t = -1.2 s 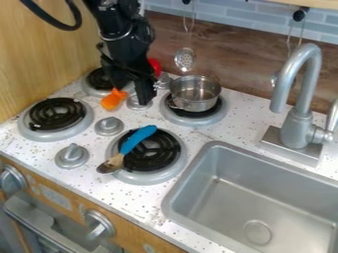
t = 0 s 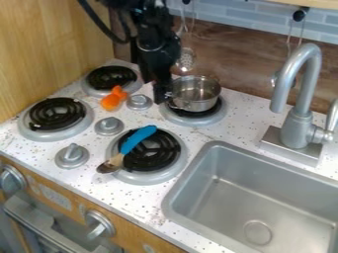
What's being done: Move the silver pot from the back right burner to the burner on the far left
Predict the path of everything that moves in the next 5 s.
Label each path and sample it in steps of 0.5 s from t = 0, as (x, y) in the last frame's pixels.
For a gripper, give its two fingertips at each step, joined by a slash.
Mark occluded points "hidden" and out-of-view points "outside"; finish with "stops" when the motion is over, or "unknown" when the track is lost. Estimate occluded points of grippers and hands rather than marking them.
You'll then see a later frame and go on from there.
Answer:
silver pot: (195, 93) (195, 93) (195, 93) (195, 93) (195, 93) (189, 96) (171, 92) (116, 90) (61, 87) (43, 88) (41, 95)
black robot gripper: (160, 104)/(146, 82) (174, 110)/(164, 88) (186, 115)/(179, 93) (193, 116)/(188, 95) (200, 117)/(197, 97) (198, 114)/(195, 106) (183, 113)/(180, 106) (136, 106)/(132, 101) (89, 100)/(84, 97) (68, 96)/(64, 94) (65, 103)/(61, 100)

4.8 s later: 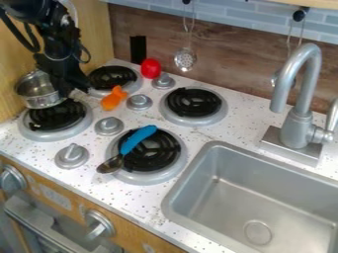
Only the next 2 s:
silver pot: (42, 89) (40, 104) (40, 108) stops
black robot gripper: (66, 97)/(62, 94) (64, 113)/(59, 110) (72, 119)/(55, 110) (64, 100)/(41, 86) (60, 89)/(32, 71)

